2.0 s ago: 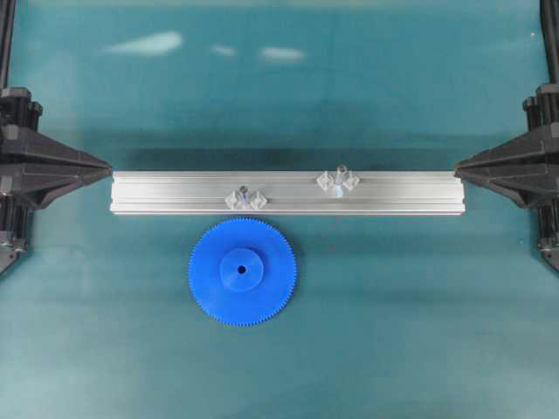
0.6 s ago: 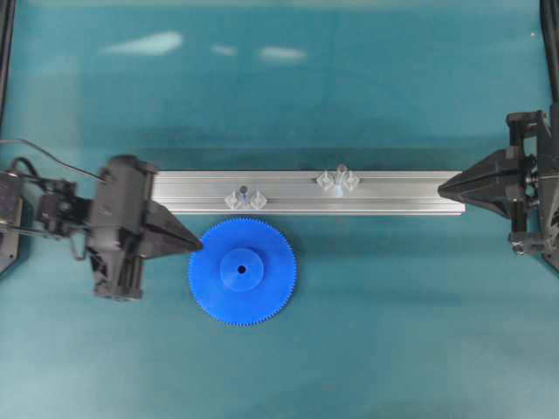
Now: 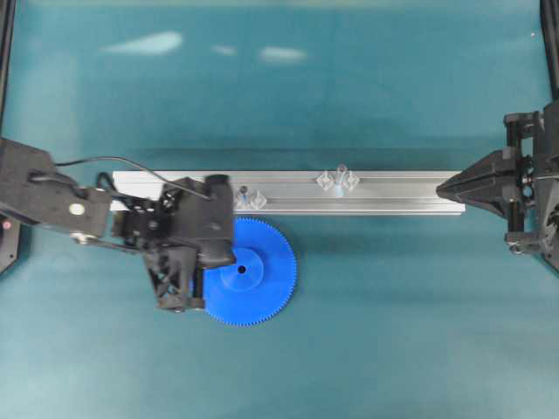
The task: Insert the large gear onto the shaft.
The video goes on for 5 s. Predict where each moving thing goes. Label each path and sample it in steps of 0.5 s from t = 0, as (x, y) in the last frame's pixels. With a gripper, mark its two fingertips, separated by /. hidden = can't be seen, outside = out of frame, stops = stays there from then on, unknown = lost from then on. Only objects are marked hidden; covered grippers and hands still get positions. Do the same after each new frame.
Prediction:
left gripper: (234, 262)/(235, 257) (241, 263)/(242, 258) (240, 263)/(241, 258) (239, 264)/(240, 258) (239, 264)/(240, 258) (240, 280)/(244, 244) (239, 294)/(246, 232) (239, 297)/(246, 231) (240, 298)/(246, 233) (240, 300)/(246, 236) (239, 302)/(246, 239)

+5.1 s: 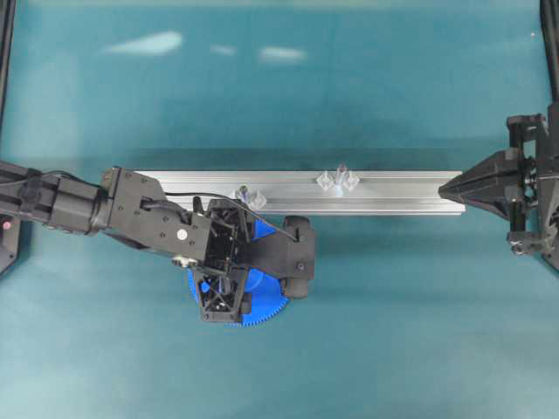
large blue gear: (241, 271) (241, 271) (240, 271) (241, 272) (243, 273) (245, 274) (253, 269) (272, 247) (296, 214) (323, 186) (348, 176)
left gripper: (239, 302)/(245, 239) (239, 298)/(244, 243) (239, 293)/(243, 247) (240, 293)/(244, 248) (241, 293)/(245, 249) (243, 294)/(246, 251) (252, 289)/(255, 245) (271, 266)/(275, 221) (296, 233)/(299, 187) (323, 206)/(327, 159) (347, 196)/(351, 149)
right gripper: (438, 189)/(438, 194) (438, 189)/(438, 194) (438, 189)/(438, 194) (439, 189)/(439, 194) (439, 189)/(439, 194) (439, 189)/(439, 195) (441, 189)/(441, 194) (443, 188)/(443, 194) (447, 188)/(447, 193) (449, 188)/(449, 193) (452, 188)/(452, 193)

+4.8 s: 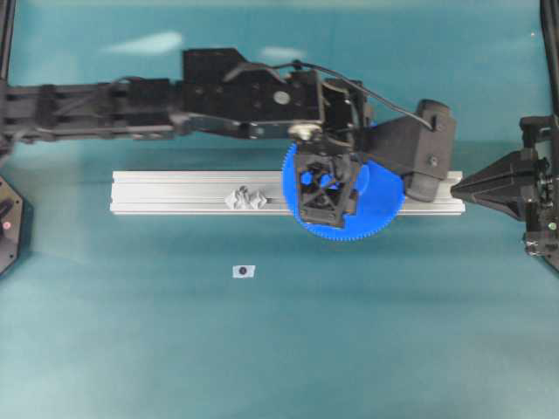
large blue gear: (343, 180) (354, 170) (349, 169) (345, 168) (342, 167) (342, 167) (342, 167) (342, 167) (343, 165) (343, 167) (340, 176)
left gripper: (343, 200)/(347, 153) (353, 190)/(356, 144) (349, 189)/(352, 143) (345, 188)/(347, 142) (342, 187)/(343, 141) (342, 187)/(344, 141) (342, 187)/(344, 141) (342, 187)/(344, 141) (343, 185)/(345, 139) (343, 186)/(345, 141) (340, 195)/(342, 152)

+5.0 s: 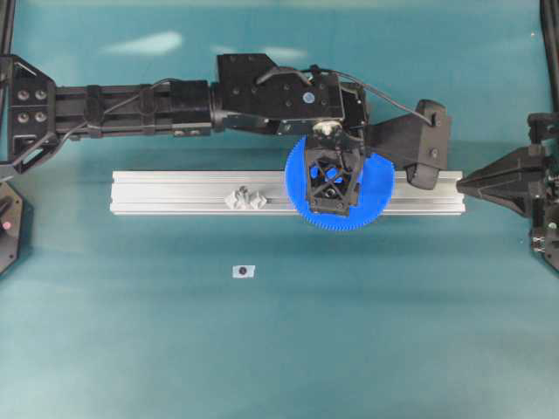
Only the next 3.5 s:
left gripper: (340, 196)/(341, 152) (342, 197)/(343, 146) (351, 192)/(350, 133) (361, 183)/(357, 119) (360, 179)/(356, 114) (360, 175)/(355, 109) (352, 177)/(347, 111) (346, 179)/(341, 112)

